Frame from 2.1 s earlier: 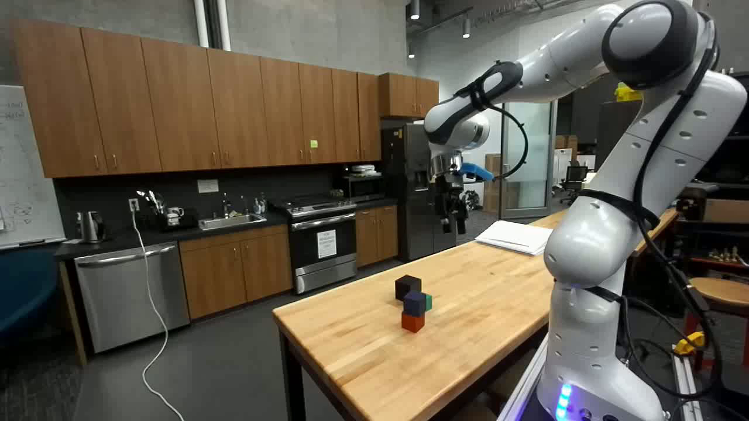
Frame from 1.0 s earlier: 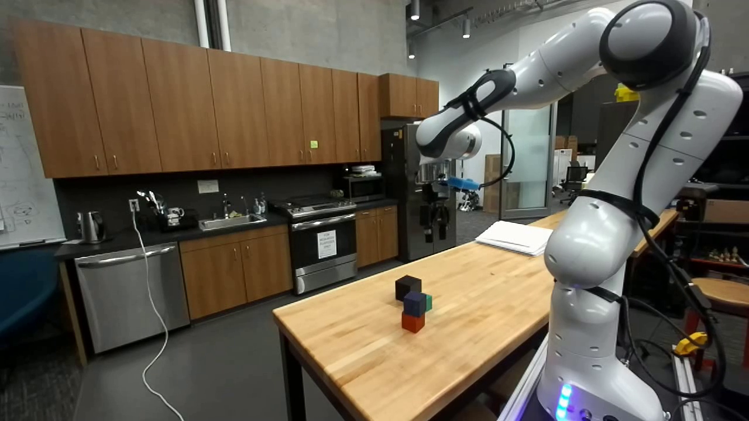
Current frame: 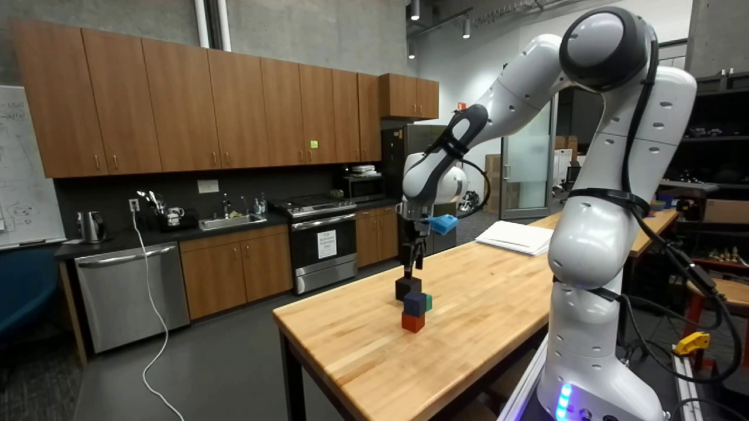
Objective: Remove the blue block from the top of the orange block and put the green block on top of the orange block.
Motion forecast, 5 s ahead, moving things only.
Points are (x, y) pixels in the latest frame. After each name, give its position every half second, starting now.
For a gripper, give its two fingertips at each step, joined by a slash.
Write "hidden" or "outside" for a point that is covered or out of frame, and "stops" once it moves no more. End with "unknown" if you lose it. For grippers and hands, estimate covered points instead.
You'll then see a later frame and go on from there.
dark blue block: (414, 304) (415, 304) (415, 303) (415, 302) (405, 295) (390, 288) (377, 290) (368, 295) (365, 300) stops
gripper: (419, 270)/(408, 279) (415, 283)/(403, 294) (417, 292)/(404, 303) (417, 298)/(410, 305) (407, 289)/(400, 296) (393, 284)/(384, 290) (378, 286)/(370, 293) (371, 291)/(362, 297) (367, 297)/(358, 303) (370, 291)/(355, 301) (385, 279)/(368, 289)

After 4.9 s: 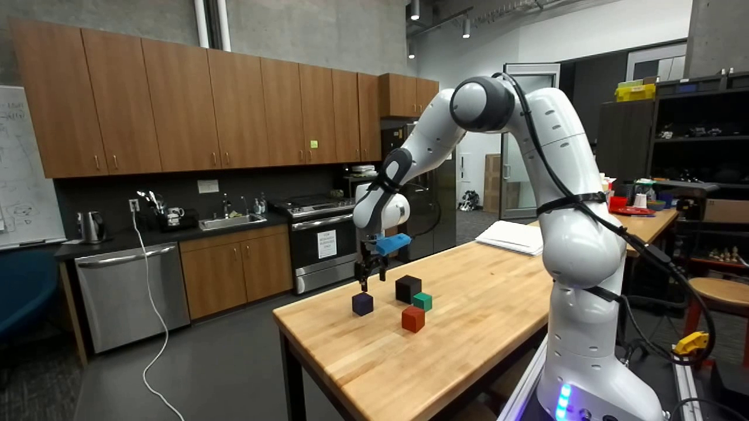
green block: (423, 302) (423, 302) (423, 302) (423, 302) (423, 302) (423, 301) (423, 300) (423, 296) (425, 287) (418, 288) (415, 294)
gripper: (382, 281)/(366, 291) (400, 273)/(384, 282) (418, 278)/(402, 288) (430, 285)/(414, 295) (433, 288)/(417, 298) (431, 292)/(415, 302) (427, 299)/(418, 304) (426, 293)/(418, 298) (428, 284)/(420, 289) (420, 285)/(412, 291) (418, 292)/(410, 298)

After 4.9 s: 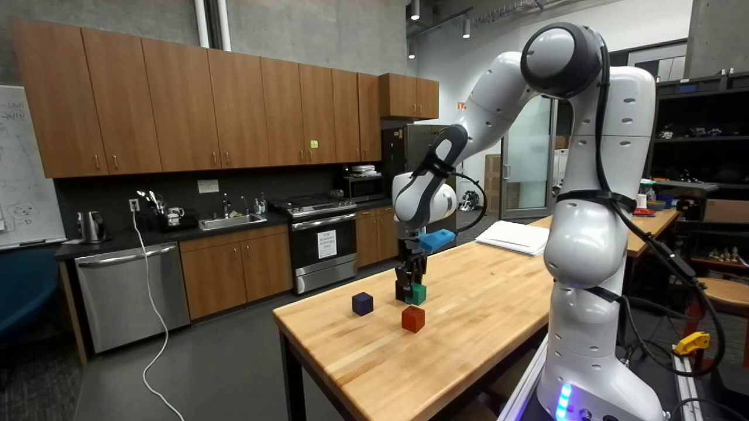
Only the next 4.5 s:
gripper: (418, 291)/(410, 297) (416, 296)/(409, 302) (417, 296)/(409, 303) (418, 298)/(410, 304) (418, 300)/(410, 307) (417, 300)/(409, 307) (423, 291)/(408, 303) (430, 280)/(415, 291) (442, 268)/(427, 278) (452, 257)/(437, 265)

